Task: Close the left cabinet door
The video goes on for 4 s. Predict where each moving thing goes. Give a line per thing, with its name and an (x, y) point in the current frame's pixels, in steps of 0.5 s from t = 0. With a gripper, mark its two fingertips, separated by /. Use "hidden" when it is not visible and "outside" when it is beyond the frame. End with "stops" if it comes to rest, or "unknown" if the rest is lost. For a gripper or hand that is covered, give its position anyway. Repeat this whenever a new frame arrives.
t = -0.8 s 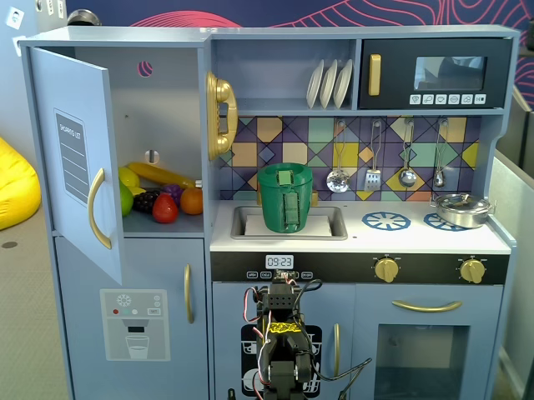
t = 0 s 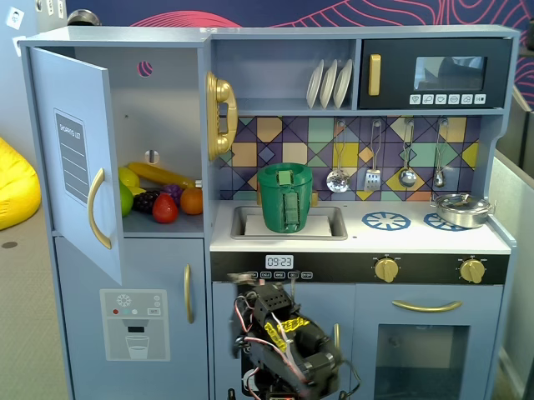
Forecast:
blue cabinet door with shopping list: (78, 161) (78, 161) (78, 161) (79, 161) (92, 156) (111, 145) (119, 140) stops
black robot gripper: (233, 343)/(239, 338) (152, 320)/(157, 312) (71, 297)/(76, 286) (43, 283)/(48, 272) (66, 262)/(72, 251) (124, 225)/(134, 217) (165, 233)/(175, 225) (227, 279)/(236, 275) (273, 307)/(281, 307)

